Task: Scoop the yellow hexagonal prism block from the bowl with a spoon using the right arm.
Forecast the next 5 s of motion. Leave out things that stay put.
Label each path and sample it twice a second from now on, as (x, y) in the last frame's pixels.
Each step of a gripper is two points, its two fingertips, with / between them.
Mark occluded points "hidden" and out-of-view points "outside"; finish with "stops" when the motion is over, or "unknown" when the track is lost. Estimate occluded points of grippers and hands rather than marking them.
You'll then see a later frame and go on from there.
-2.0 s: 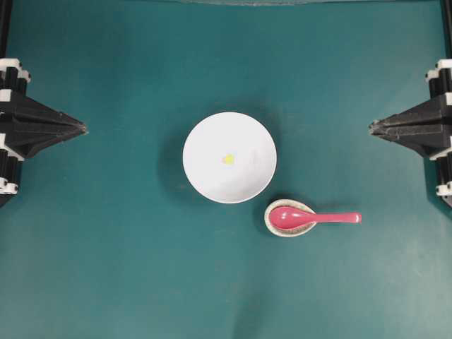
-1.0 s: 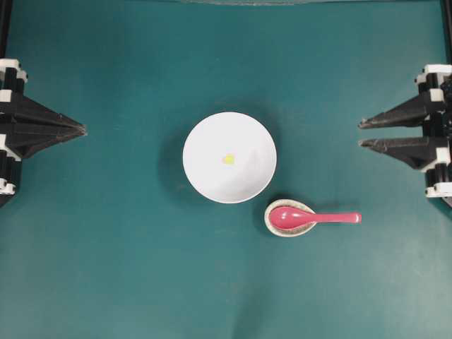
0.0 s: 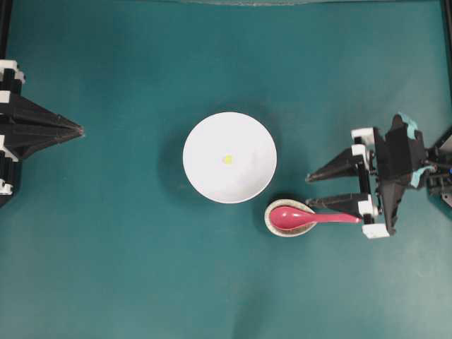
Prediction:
red ceramic spoon: (311, 218) (311, 218) (311, 218) (311, 218) (311, 218) (311, 218) (311, 218) (311, 218) (308, 215) (296, 200) (283, 173)
robot's right gripper: (316, 211)/(313, 171) (321, 234)/(319, 195) (327, 229)/(326, 191) (329, 234)/(328, 197) (331, 237)/(328, 200) (331, 235)/(329, 202) (331, 234)/(329, 202) (330, 233)/(328, 201) (328, 228)/(327, 204) (316, 214)/(316, 189) (303, 184)/(303, 158)

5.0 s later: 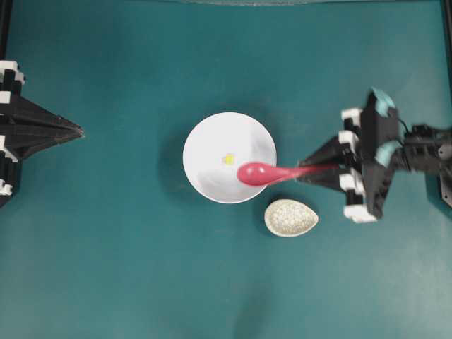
red ceramic spoon: (282, 172) (269, 157) (257, 155) (256, 152) (256, 155) (253, 156) (239, 149) (235, 157) (224, 145) (243, 145) (267, 147)
yellow hexagonal block: (228, 160) (228, 160) (228, 160) (228, 160) (228, 160) (224, 159) (208, 156) (206, 169) (235, 159) (240, 157) (240, 157)
robot's right gripper: (303, 183)/(303, 157) (292, 165)/(293, 142) (281, 160)/(284, 138) (277, 157)/(281, 134) (278, 161)/(281, 139) (271, 163)/(274, 141) (253, 155)/(257, 133) (250, 162)/(253, 140) (239, 152)/(242, 128) (268, 153)/(272, 129) (292, 153)/(300, 130)

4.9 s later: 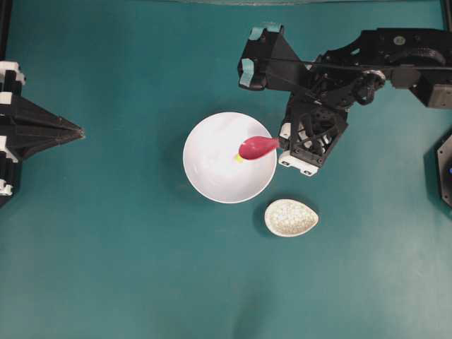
red ceramic spoon: (266, 145) (269, 153) (263, 153) (258, 153) (250, 155) (240, 154) (229, 152) (220, 148) (228, 136) (241, 135) (258, 138)
yellow hexagonal block: (240, 157) (240, 157) (240, 157) (236, 157) (226, 159) (216, 163) (206, 166) hidden (236, 162) stops
robot's right gripper: (290, 152)/(297, 129) (290, 158)/(298, 135) (282, 158)/(290, 135) (277, 159)/(284, 137) (266, 161)/(273, 140) (249, 159)/(256, 138) (240, 159)/(248, 137) (232, 155)/(239, 134) (243, 141)/(250, 118) (261, 144)/(270, 121) (280, 148)/(292, 127)

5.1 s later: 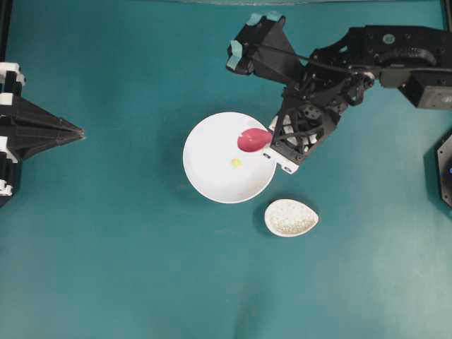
red ceramic spoon: (261, 138) (268, 163) (262, 165) (257, 164) (252, 158) (248, 155) (258, 174) (280, 197) (300, 213) (301, 216) (302, 218)
robot's right gripper: (282, 150)/(294, 130) (281, 170)/(293, 150) (272, 171)/(284, 152) (271, 172)/(283, 153) (268, 167)/(277, 152) (259, 152)/(267, 135) (276, 172)/(280, 153) (315, 212)/(316, 192) (331, 223)/(333, 206) (331, 229)/(332, 212) (331, 229)/(332, 213)

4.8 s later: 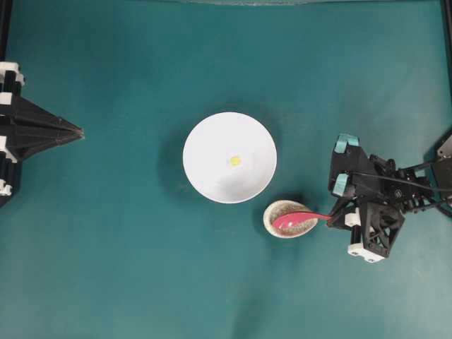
red ceramic spoon: (302, 218) (303, 217) (307, 217) (311, 218) (311, 218) (311, 218) (311, 218) (310, 217) (309, 207) (299, 180) (277, 152)
robot's right gripper: (331, 229)/(332, 213) (331, 236)/(334, 206) (331, 238)/(333, 199) (329, 234)/(323, 195) (328, 226)/(323, 188) (330, 238)/(327, 200) (330, 236)/(326, 201) (327, 227)/(326, 202) (330, 223)/(328, 197) (318, 188)/(318, 163) (297, 155)/(301, 132)

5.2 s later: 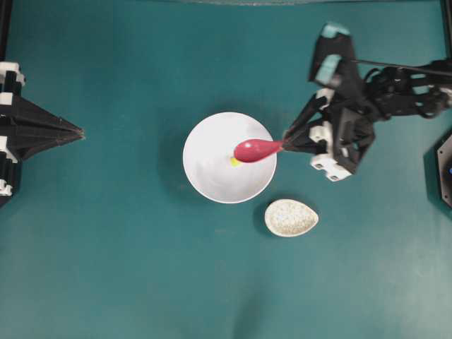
red ceramic spoon: (267, 148) (260, 151) (259, 155) (260, 158) (259, 159) (251, 156) (243, 155) (234, 151) (227, 147) stops
yellow hexagonal block: (235, 161) (235, 161) (235, 161) (235, 161) (234, 161) (226, 159) (218, 157) (209, 153) (202, 150) stops
robot's right gripper: (285, 153)/(290, 130) (270, 156)/(276, 134) (273, 159)/(280, 137) (272, 163)/(279, 142) (270, 164)/(278, 143) (260, 158)/(267, 138) (251, 154)/(259, 134) (243, 151)/(251, 130) (236, 147)/(244, 127) stops

